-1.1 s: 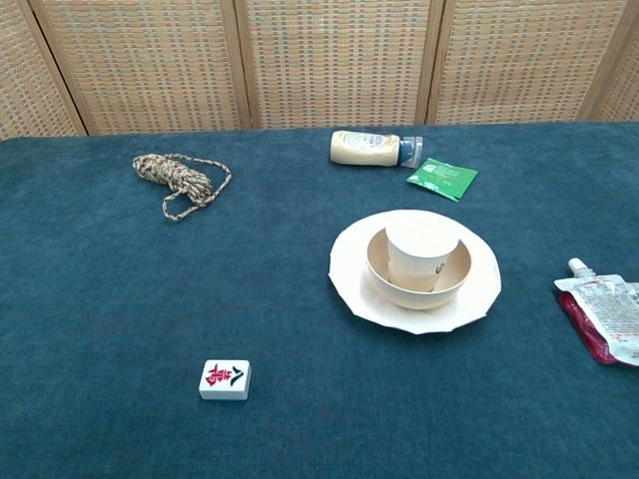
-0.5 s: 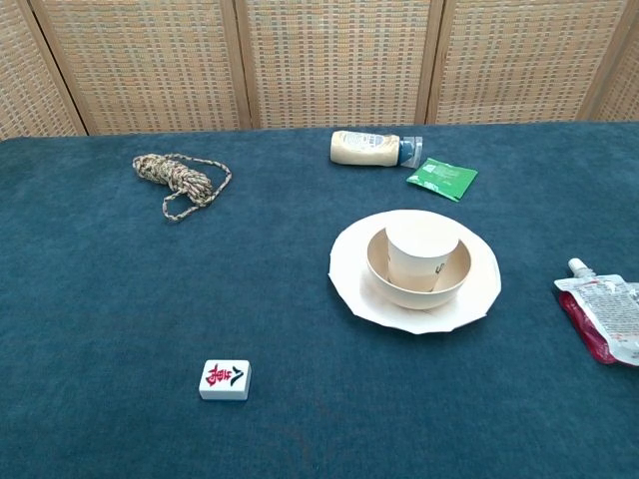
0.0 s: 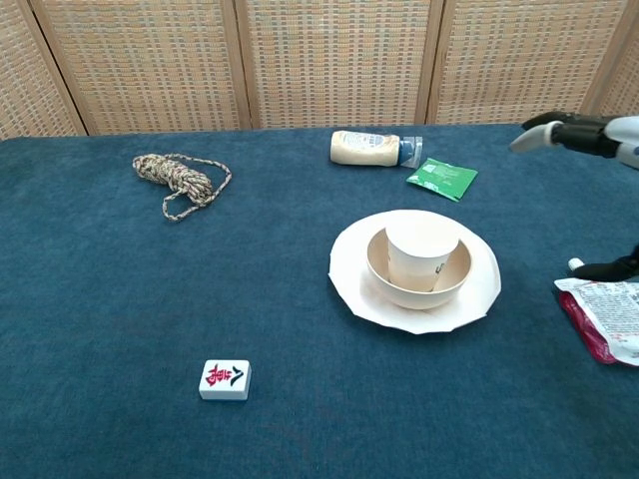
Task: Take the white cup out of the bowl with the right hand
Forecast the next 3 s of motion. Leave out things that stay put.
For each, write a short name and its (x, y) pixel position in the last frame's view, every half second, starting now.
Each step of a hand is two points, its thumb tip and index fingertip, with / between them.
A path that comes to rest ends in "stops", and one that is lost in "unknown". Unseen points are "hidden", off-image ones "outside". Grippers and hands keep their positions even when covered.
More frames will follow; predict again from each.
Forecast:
white paper cup: (420, 252) (420, 252) (420, 252) (415, 250) (426, 165) (507, 155) (564, 199)
right robot hand: (575, 272)/(512, 148) (472, 272)/(421, 181) (440, 274)/(398, 200) (425, 267)/(397, 210) (434, 181)/(410, 121) (514, 170)/(496, 115) (569, 214)/(552, 163)

